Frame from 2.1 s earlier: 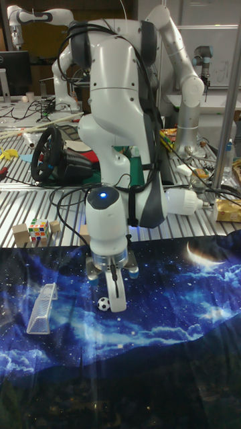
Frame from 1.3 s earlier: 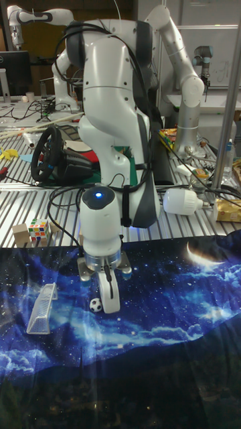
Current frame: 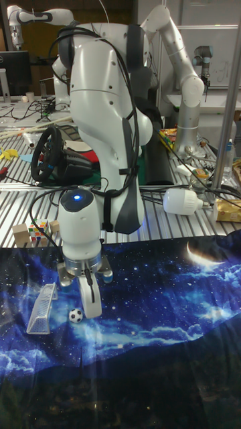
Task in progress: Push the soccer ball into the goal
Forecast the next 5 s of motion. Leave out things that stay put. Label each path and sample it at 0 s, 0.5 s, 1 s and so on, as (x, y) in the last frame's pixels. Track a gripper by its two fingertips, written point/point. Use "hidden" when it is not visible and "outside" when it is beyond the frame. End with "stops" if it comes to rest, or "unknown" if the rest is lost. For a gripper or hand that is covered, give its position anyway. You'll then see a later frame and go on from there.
black and white soccer ball: (76, 316) (73, 317) (70, 318) (69, 320) (66, 321) (63, 323) (61, 324) (61, 323) (60, 321) (59, 318) (58, 316)
robot gripper: (89, 312)/(90, 315) (85, 314)/(85, 317) (81, 316)/(81, 319) (79, 318)/(79, 320) (76, 320)/(76, 323) (73, 323)/(73, 326) (71, 325)/(71, 328) (71, 328)/(70, 330) (70, 326)/(69, 329) (69, 324)/(68, 327) (70, 322)/(69, 324)

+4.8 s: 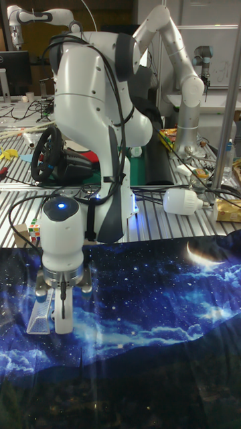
black and white soccer ball: (58, 316) (58, 316) (58, 316) (58, 316) (58, 316) (58, 316) (51, 314) (45, 312) stops
robot gripper: (68, 323)/(67, 326) (73, 319)/(73, 322) (75, 317)/(75, 320) (75, 317)/(75, 319) (74, 316)/(74, 318) (71, 314)/(71, 317) (65, 313)/(65, 315) (59, 312)/(59, 314) (58, 311)/(58, 314) (57, 311)/(57, 313) (62, 309)/(62, 312)

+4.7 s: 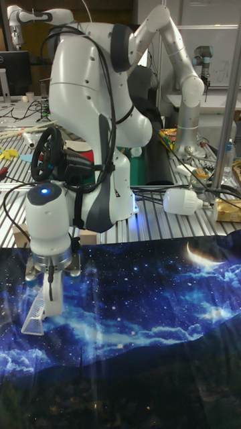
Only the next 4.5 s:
robot gripper: (56, 311)/(56, 313) (66, 308)/(67, 311) (76, 305)/(77, 308) (77, 307)/(79, 309) (78, 308)/(80, 310) (79, 308)/(82, 310) (84, 306)/(86, 308) (95, 300)/(98, 301) (109, 292)/(112, 293) (124, 282)/(127, 283)

